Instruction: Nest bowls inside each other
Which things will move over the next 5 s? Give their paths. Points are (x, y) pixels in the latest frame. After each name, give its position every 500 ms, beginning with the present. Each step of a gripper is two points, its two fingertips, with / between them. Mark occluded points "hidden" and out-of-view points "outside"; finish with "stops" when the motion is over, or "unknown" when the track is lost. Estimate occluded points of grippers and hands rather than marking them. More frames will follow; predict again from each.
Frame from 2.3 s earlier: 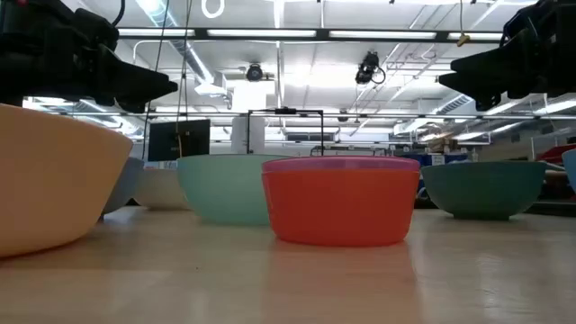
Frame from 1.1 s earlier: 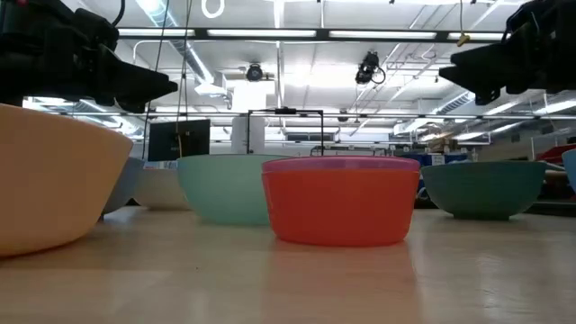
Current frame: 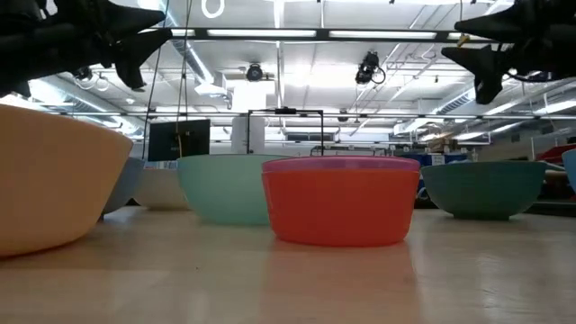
light blue bowl: (572, 173) (572, 173) (572, 173) (572, 173) (572, 173) (572, 173) (567, 177) (558, 177) (459, 76) (320, 43) (268, 91)
robot's left gripper: (170, 30)/(162, 13) (170, 30)/(162, 11) (171, 31)/(161, 11) (170, 29)/(161, 10) (171, 30)/(161, 10) (173, 41)/(163, 22) stops
robot's right gripper: (455, 26)/(443, 48) (511, 79)/(508, 96) outside outside outside outside outside outside (485, 76)/(485, 76) (313, 62)/(313, 62) (286, 121)/(286, 121)

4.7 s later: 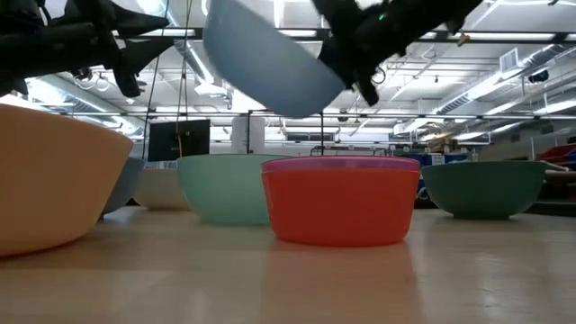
light blue bowl: (270, 65) (266, 109) (257, 167) stops
robot's left gripper: (172, 39)/(167, 20) (172, 39)/(167, 20) (172, 39)/(167, 20) (172, 39)/(167, 20) (172, 39)/(167, 20) (172, 37)/(166, 18) (188, 68)/(188, 52) (137, 102)/(138, 86) (147, 121)/(149, 112) (116, 113)/(113, 95) (19, 95)/outside
robot's right gripper: (295, 92)/(295, 92) (285, 128)/(286, 128) (279, 132)/(287, 140) (290, 111)/(297, 118) (313, 136)/(320, 141) (320, 104)/(326, 107) (400, 49)/(404, 53) (425, 80)/(429, 81) (476, 126)/(481, 124) (509, 129)/(513, 127) (519, 124)/(524, 124)

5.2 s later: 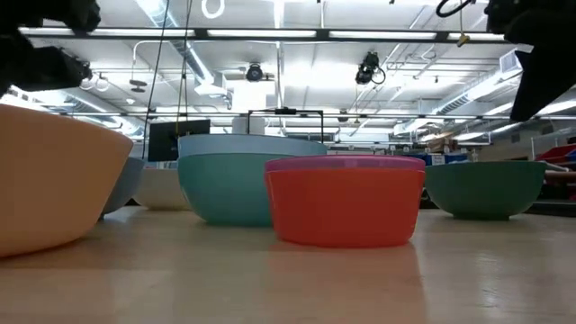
orange bowl: (47, 178) (33, 166) (19, 153) (82, 130) (250, 97) (253, 131) (248, 153) stops
dark green bowl: (483, 188) (483, 188) (483, 188) (483, 188) (483, 188) (483, 188) (483, 188) (483, 188) (483, 188) (483, 188) (426, 140)
robot's left gripper: outside outside outside (102, 90)/(101, 89) (240, 83)/(240, 82) (246, 108)/(248, 104) (240, 75)/(242, 67) (186, 21)/(187, 10) (176, 22)/(177, 12) (177, 22)/(177, 11) (170, 28)/(170, 18)
robot's right gripper: (515, 120)/(520, 120) (515, 118)/(519, 117) (515, 118)/(519, 117) (505, 114)/(510, 114) (501, 112)/(506, 112) (500, 112)/(505, 112) (499, 117)/(504, 115) (474, 143)/(484, 140) (426, 147)/(441, 151) (444, 180)/(457, 178) (456, 199)/(457, 199)

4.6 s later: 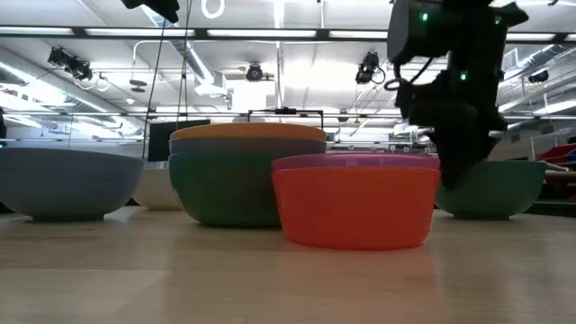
dark green bowl: (483, 188) (411, 127) (339, 67) (294, 85) (273, 110) (258, 137) (255, 142) stops
robot's left gripper: (177, 22)/(177, 12) (162, 34)/(163, 26) (131, 58)/(131, 54) (97, 76)/(96, 74) (83, 70)/(81, 67) (73, 76)/(68, 70) (40, 156)/(29, 154) (25, 158)/(8, 154) (17, 138)/outside (21, 168)/outside (35, 169)/(34, 169)
robot's right gripper: (447, 191)/(459, 187) (455, 191)/(455, 191) (307, 44)/(307, 44) (257, 77)/(257, 77) (252, 75)/(258, 85) (301, 80)/(308, 87) (350, 15)/(358, 23) (347, 33)/(355, 39) stops

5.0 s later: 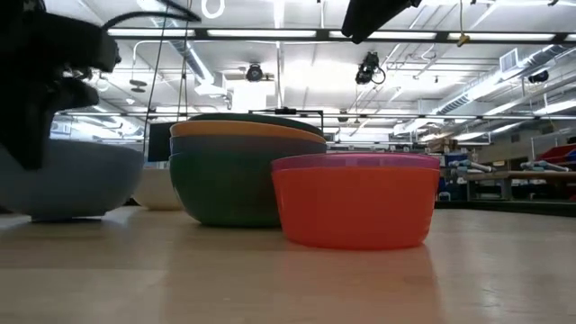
dark green bowl: (255, 142) (251, 139) (247, 135) (245, 133) (248, 136) (252, 139) stops
grey-blue bowl: (64, 178) (126, 149) (188, 120) (239, 99) (245, 107) (251, 116) (256, 122) stops
robot's left gripper: (35, 169)/(34, 169) (161, 29)/(160, 29) (228, 54)/(228, 54) (227, 92)/(224, 89) (199, 62)/(193, 58) (153, 35)/(149, 31) (150, 33)/(148, 31) (148, 57)/(146, 56) stops
robot's right gripper: (346, 36)/(354, 41) (367, 56)/(376, 55) (380, 60)/(389, 57) (384, 61)/(394, 57) (380, 74)/(390, 69) (338, 101)/(347, 103) (339, 136)/(346, 138) (338, 168)/(345, 169) (336, 167)/(342, 170) (341, 206)/(346, 206) (334, 163)/(335, 163)

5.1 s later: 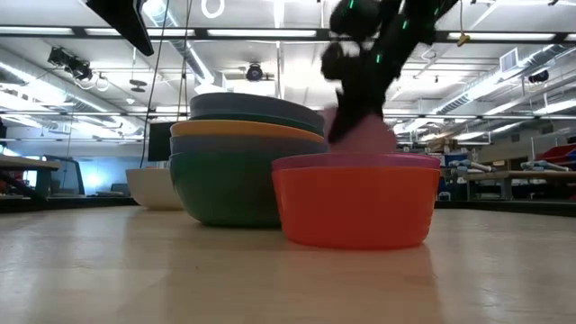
pink bowl: (356, 142) (301, 43) (285, 68) (259, 88) stops
robot's left gripper: (151, 55)/(150, 55) (159, 61)/(159, 62) (157, 74)/(157, 76) (146, 126)/(144, 130) (156, 129)/(155, 132) (158, 138)/(154, 140) (152, 148)/(147, 148) (159, 177)/(154, 177) (158, 188)/(157, 188) (156, 188)/(156, 188) (145, 185)/(145, 185)
robot's right gripper: (330, 142)/(330, 142) (276, 16)/(276, 16) (261, 51)/(263, 59) (263, 28)/(268, 58) (266, 8)/(272, 37) outside outside outside outside outside outside

